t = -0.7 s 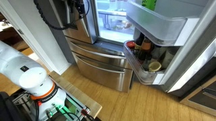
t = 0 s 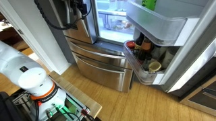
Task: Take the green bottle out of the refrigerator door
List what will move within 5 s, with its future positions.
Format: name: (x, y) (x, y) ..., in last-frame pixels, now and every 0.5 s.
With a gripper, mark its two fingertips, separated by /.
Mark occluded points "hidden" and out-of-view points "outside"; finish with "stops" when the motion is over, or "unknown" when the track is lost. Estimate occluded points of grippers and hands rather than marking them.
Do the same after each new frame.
green bottle: (148, 7) (148, 7) (148, 7) (148, 7) (148, 7) (148, 7) (148, 7) (148, 7) (149, 7) (151, 6) (153, 5)
black robot gripper: (75, 15)/(83, 11) (88, 16)/(96, 12) (98, 16)/(106, 12) (104, 13)/(113, 8) (113, 8)/(122, 3) outside outside outside outside outside outside

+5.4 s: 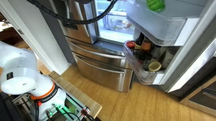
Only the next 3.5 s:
green bottle: (156, 4) (154, 3) (151, 2) (137, 4) (122, 7) (109, 9) (107, 5) (108, 2)

